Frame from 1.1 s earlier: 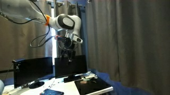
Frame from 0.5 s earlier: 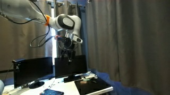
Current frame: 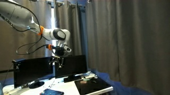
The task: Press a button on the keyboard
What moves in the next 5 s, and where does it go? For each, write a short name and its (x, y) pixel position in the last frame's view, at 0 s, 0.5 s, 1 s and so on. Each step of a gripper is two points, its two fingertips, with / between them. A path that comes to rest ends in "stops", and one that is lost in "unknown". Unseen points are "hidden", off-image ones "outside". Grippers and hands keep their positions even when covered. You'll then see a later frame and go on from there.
gripper: (59, 70)/(51, 68) (52, 78)/(44, 76) (53, 78)/(44, 77) (54, 79)/(46, 78) (56, 82)/(49, 82) (57, 86)/(53, 85) (57, 87)/(57, 87) (58, 88)/(58, 88) (58, 89)/(58, 89) stops

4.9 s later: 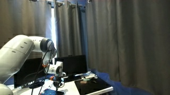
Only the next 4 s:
gripper: (57, 90)/(57, 90) (57, 90)/(57, 90) (57, 90)/(57, 90) (57, 90)/(57, 90) (58, 89)/(58, 89) (60, 88)/(56, 87) (60, 83)/(54, 82) (59, 75)/(53, 74) (59, 72)/(52, 71)

